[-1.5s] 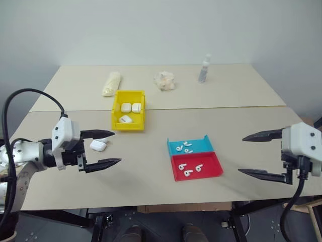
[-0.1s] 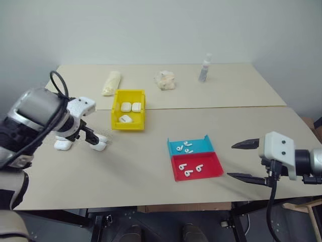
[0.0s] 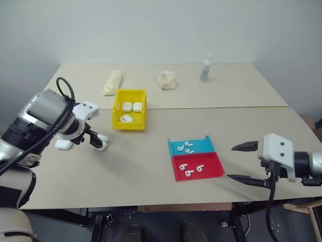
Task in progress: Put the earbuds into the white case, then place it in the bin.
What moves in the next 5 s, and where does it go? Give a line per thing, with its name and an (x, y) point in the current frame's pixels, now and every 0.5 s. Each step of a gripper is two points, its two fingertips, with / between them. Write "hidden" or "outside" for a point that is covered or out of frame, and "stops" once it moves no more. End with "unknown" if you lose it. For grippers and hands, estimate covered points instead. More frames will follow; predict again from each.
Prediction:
white earbud charging case: (99, 144) (99, 144) (99, 144) (99, 144) (101, 143) (112, 124) (145, 134) (152, 144) (153, 144) stops
left gripper: (90, 137)/(102, 146) (91, 140)/(106, 147) (92, 142)/(110, 147) (91, 143)/(109, 148) (94, 143)/(108, 148) (107, 121)/(121, 134) (141, 128)/(155, 142) (149, 135)/(161, 152) (150, 135)/(163, 152) stops
right gripper: (231, 149)/(226, 175) (234, 152)/(228, 177) (236, 154)/(229, 179) (236, 153)/(229, 177) (237, 153)/(229, 177) (234, 147)/(230, 173) (213, 146)/(220, 174) (197, 155)/(210, 174) (194, 159)/(206, 173) (195, 162)/(205, 172) (197, 165)/(203, 171)

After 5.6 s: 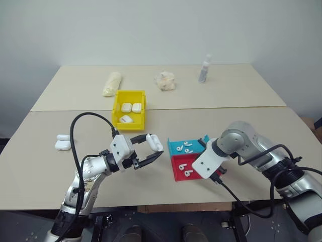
white earbud charging case: (154, 143) (161, 141) (170, 139) (175, 138) (174, 138) (167, 142) (142, 154) (145, 157) (147, 158) stops
white earbud: hidden hidden hidden (180, 122) (175, 129) (169, 136) (143, 149) (145, 152) (147, 153) stops
left gripper: (151, 136)/(164, 151) (158, 133)/(171, 151) (167, 130)/(181, 152) (172, 128)/(186, 152) (171, 128)/(185, 152) (164, 133)/(176, 155) (140, 146)/(149, 164) (143, 149)/(152, 166) (145, 150)/(155, 167) stops
right gripper: (198, 165)/(202, 170) (192, 147)/(194, 154) (185, 125)/(184, 134) (179, 117)/(176, 128) (175, 123)/(172, 135) (180, 120)/(177, 138) (190, 122)/(191, 136) (186, 138)/(187, 146) (185, 140)/(188, 148) stops

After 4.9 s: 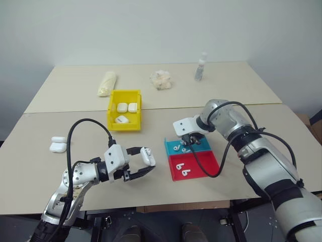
white earbud charging case: (148, 157) (148, 157) (148, 156) (158, 145) (170, 135) (176, 129) (175, 129) (177, 130) (183, 127) (180, 119) (164, 92)
white earbud: (148, 151) (148, 151) (149, 151) (160, 139) (172, 129) (180, 123) (179, 122) (180, 124) (186, 122) hidden hidden
white earbud: (188, 144) (184, 143) (185, 142) (186, 133) (185, 130) (182, 130) (181, 132) (181, 136) hidden hidden hidden
left gripper: (146, 149)/(155, 166) (146, 149)/(155, 166) (146, 148)/(156, 165) (156, 137)/(168, 156) (167, 127)/(181, 149) (174, 120)/(188, 144) (173, 120)/(186, 143) (174, 122)/(186, 144) (182, 120)/(190, 141) (179, 114)/(187, 133) (159, 87)/(172, 100)
right gripper: (184, 141)/(186, 146) (184, 141)/(186, 146) (184, 140)/(186, 145) (185, 130)/(185, 136) (185, 126)/(183, 135) (182, 126)/(179, 135) (182, 126)/(178, 137) (183, 127)/(179, 141) (170, 132)/(169, 134) (175, 129)/(175, 131) (189, 113)/(189, 115)

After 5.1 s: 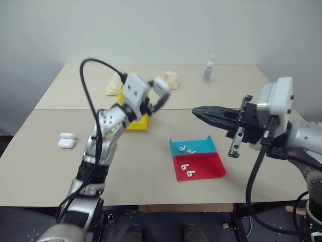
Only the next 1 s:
white earbud charging case: (161, 86) (136, 102) (129, 113)
left gripper: (155, 81)/(169, 94) (128, 94)/(146, 94) (134, 107)/(148, 117)
right gripper: (192, 109)/(192, 112) (191, 121)/(190, 123) (208, 140)/(208, 142)

